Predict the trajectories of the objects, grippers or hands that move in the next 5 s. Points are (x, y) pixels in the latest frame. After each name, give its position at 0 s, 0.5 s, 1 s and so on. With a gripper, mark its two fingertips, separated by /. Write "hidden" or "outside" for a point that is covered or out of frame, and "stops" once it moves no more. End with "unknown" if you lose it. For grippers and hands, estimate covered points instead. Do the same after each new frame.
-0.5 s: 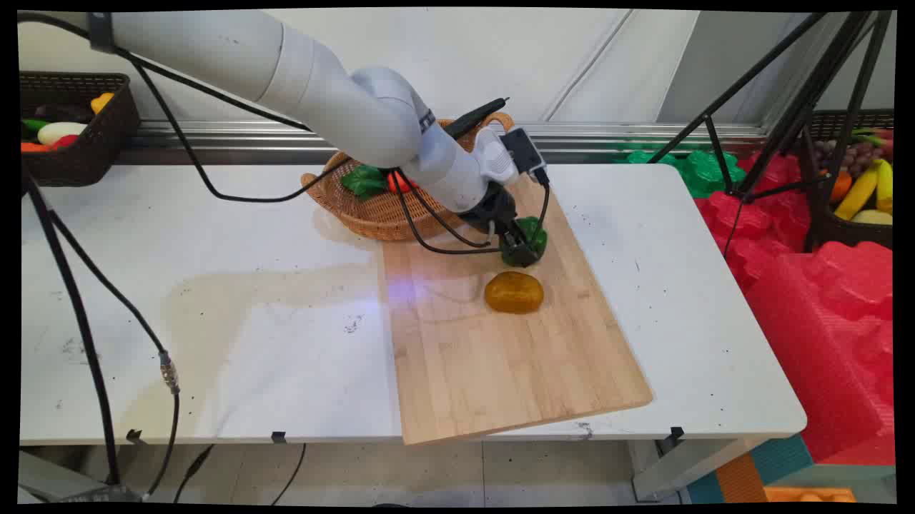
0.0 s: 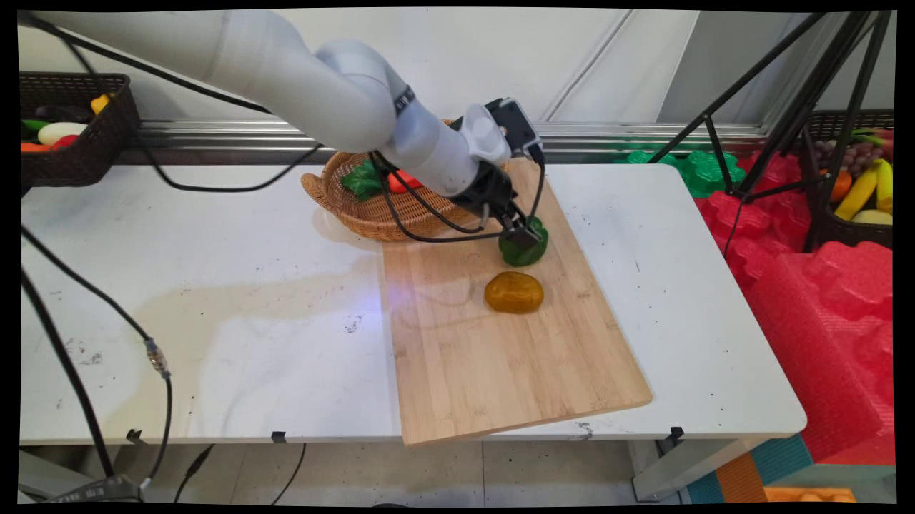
dark green cucumber: (436, 140) (436, 140) (436, 140) (436, 140) (436, 140) (436, 140) (436, 140) (436, 140) (436, 139) (432, 120) (424, 91)
robot gripper: (520, 248)/(539, 237) (477, 231)/(497, 218) (435, 213)/(455, 200) (411, 159)/(427, 147) (413, 136)/(426, 125) (427, 138)/(434, 127) (441, 151)/(437, 134) (452, 160)/(440, 138) (454, 151)/(443, 132) (450, 131)/(440, 115) (441, 104)/(434, 88)

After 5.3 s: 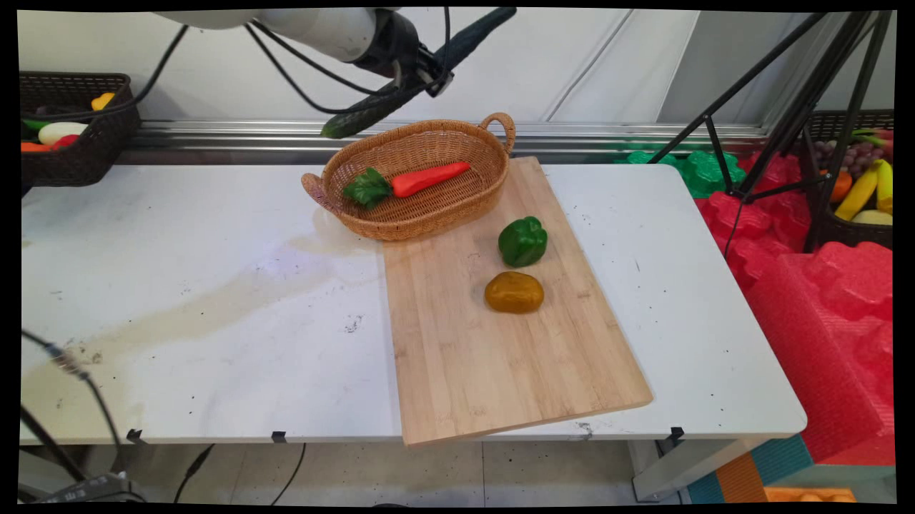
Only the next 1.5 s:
dark green cucumber: (419, 79) (444, 152) (470, 226) (490, 286)
robot gripper: (436, 91)/(432, 76) (457, 171)/(458, 152) (477, 250)/(485, 228) (493, 314)/(506, 288)

